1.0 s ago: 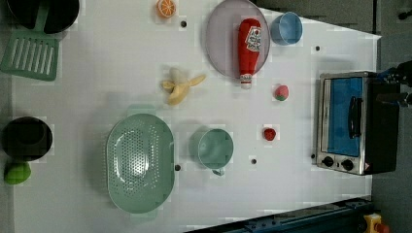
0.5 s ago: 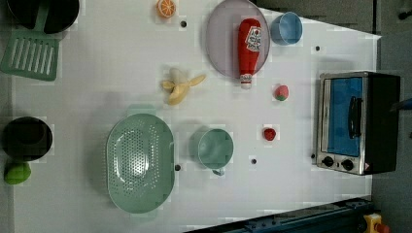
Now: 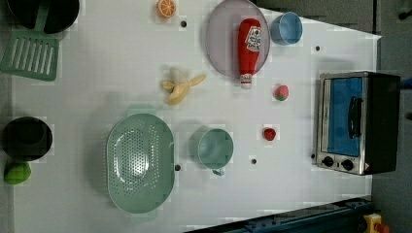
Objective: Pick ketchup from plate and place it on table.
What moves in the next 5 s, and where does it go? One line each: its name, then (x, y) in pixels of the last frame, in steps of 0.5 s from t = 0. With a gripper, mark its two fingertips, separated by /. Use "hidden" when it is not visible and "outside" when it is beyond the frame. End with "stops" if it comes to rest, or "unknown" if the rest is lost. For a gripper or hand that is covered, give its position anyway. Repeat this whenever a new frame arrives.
red plush ketchup bottle: (248, 50) (248, 50) (248, 50) (248, 50) (245, 46) (245, 43) (252, 46) (303, 49) (334, 67) (338, 100) (287, 121)
black robot gripper: (395, 88)/(406, 116) (309, 72)/(329, 94) (283, 65)/(297, 78) (256, 58)/(266, 62) (237, 55)/(244, 57) (235, 52)/(240, 53) (241, 52)/(246, 53) (292, 54)/(297, 56) (323, 71)/(328, 73) (327, 103)/(333, 104) (277, 125)/(282, 126)

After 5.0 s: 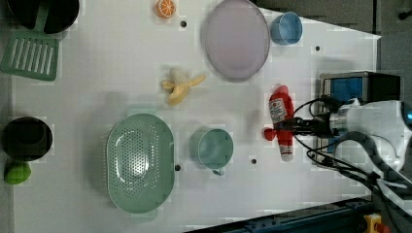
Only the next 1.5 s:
red plush ketchup bottle: (283, 122) (267, 126) stops
black robot gripper: (273, 127)/(277, 127) (260, 128)/(267, 130) (300, 114)/(320, 125) (380, 102)/(396, 123)

